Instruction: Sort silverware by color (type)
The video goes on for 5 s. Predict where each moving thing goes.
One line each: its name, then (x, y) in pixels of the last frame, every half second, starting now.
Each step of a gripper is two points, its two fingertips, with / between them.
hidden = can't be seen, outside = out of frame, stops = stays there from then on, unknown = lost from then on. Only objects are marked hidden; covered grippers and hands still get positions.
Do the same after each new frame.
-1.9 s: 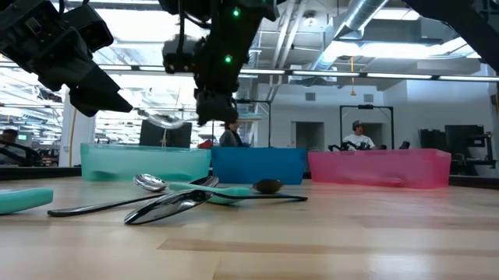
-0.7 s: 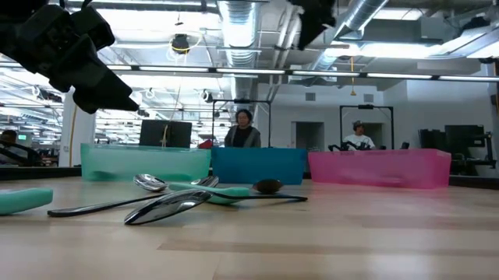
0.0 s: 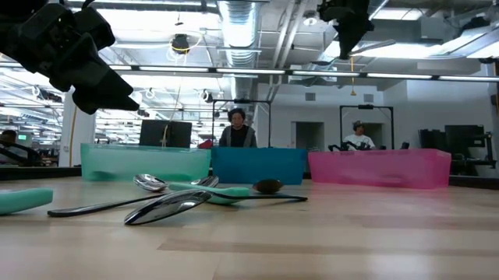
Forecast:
silver metal spoon: (353, 53) (372, 74) (373, 123) (376, 166) hidden hidden hidden hidden hidden hidden hidden
robot's left gripper: (138, 106)/(132, 93) (138, 107)/(132, 94) (138, 107)/(132, 94) (138, 107)/(132, 95) (138, 107)/(132, 95) (138, 107)/(132, 95) (138, 107)/(132, 95) (139, 104)/(134, 91) (141, 97)/(134, 82) (138, 70)/(116, 48) (131, 77)/(102, 63)
robot's right gripper: (346, 60)/(347, 60) (363, 77)/(365, 77) (360, 127)/(362, 127) (365, 164)/(367, 164) (365, 181)/(367, 181) (363, 182)/(370, 183) (360, 169)/(367, 170) (357, 125)/(364, 128) (352, 96)/(357, 102) (332, 70)/(332, 82) (321, 91)/(318, 104)

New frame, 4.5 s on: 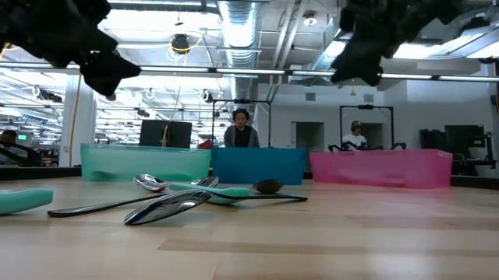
teal-handled spoon: (14, 201) (14, 201) (14, 201) (14, 201) (14, 201) (14, 202) (15, 202) (73, 100) (91, 19) (112, 18) (139, 21)
robot's left gripper: (138, 70)/(116, 48) (131, 77)/(102, 63) (46, 113)/outside outside outside outside outside (15, 131)/(13, 131) outside outside outside
robot's right gripper: (332, 70)/(332, 82) (321, 91)/(318, 104) (318, 110)/(318, 123) (326, 104)/(324, 118) (333, 99)/(330, 114) (326, 90)/(323, 106) (326, 90)/(323, 107) (308, 67)/(304, 85) (275, 2)/(270, 21) (251, 2)/(246, 27) outside/(189, 5)

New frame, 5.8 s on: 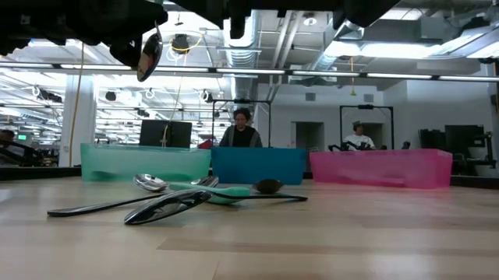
teal-handled spoon: (154, 28) (160, 30) (164, 31) (168, 35) (174, 46) (181, 53) (185, 47) (193, 47) (195, 50) (174, 65) (166, 102)
robot's left gripper: (163, 14)/(162, 13) (168, 16)/(167, 14) (171, 19)/(170, 18) (178, 32)/(174, 26) (176, 77)/(171, 66) (139, 53)/(130, 39) (123, 58)/(107, 44) (116, 60)/(95, 46) (107, 64)/(86, 49) (97, 76)/(76, 61) (95, 76)/(73, 62)
robot's right gripper: outside outside/(174, 7) outside/(169, 5) (167, 0)/(170, 6) (171, 27)/(175, 32) (176, 46)/(179, 50) (179, 36)/(183, 39) (192, 30)/(195, 32) (197, 41)/(200, 43) (170, 58)/(173, 58) (165, 101)/(168, 98)

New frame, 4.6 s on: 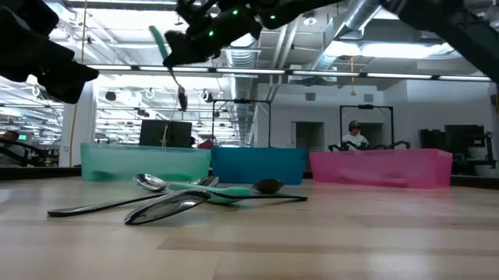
teal-handled spoon: (169, 68) (165, 110) (158, 109) (158, 121) (158, 131) (156, 136) (154, 140) (152, 143) (150, 142) (151, 144) (154, 148)
robot's left gripper: (96, 75)/(74, 60) (95, 76)/(73, 62) (96, 77)/(74, 63) (98, 78)/(77, 65) (98, 79)/(77, 66) (101, 80)/(82, 67) stops
robot's right gripper: (166, 62)/(169, 62) (165, 107)/(167, 105) (156, 108)/(159, 106) (148, 113)/(151, 111) (152, 128)/(155, 125) (150, 132)/(151, 129) (150, 144)/(151, 139) (146, 146)/(147, 140) (146, 147)/(148, 140) (142, 151)/(145, 143) (143, 153)/(147, 141)

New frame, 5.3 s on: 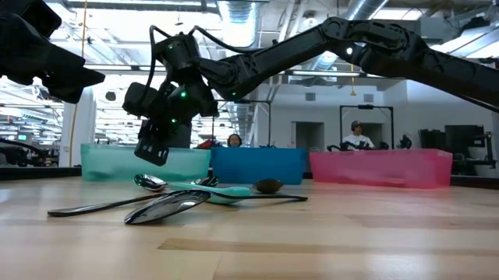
silver metal spoon: (257, 187) (257, 187) (257, 187) (257, 187) (257, 187) (257, 187) (257, 187) (257, 187) (254, 187) (245, 186) (235, 186)
robot's right gripper: (141, 151)/(146, 137) (158, 99)/(163, 87) (233, 12)/(235, 5) outside (308, 1)/(311, 14) (240, 123)/(258, 127) (266, 166)/(281, 163) (260, 163)/(276, 161) (264, 187)/(281, 185) (245, 181)/(259, 181) (241, 174)/(255, 175)

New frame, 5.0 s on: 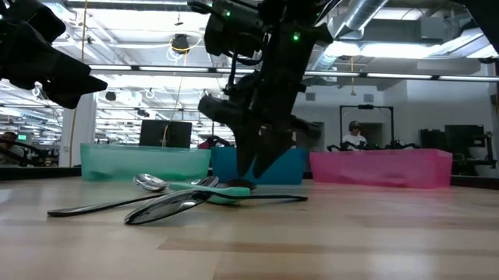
silver metal spoon: (235, 186) (235, 186) (235, 186) (235, 186) (237, 186) (243, 186) (249, 186) (255, 174) (275, 168) (327, 162) (388, 149)
robot's right gripper: (241, 174)/(255, 175) (233, 184)/(248, 185) (235, 179)/(248, 179) (244, 178)/(257, 178) (241, 182)/(255, 183) (243, 192)/(254, 192) (249, 193)/(250, 193) (246, 166)/(246, 166) (275, 170)/(275, 170) (323, 165)/(323, 165) (388, 150)/(388, 150)

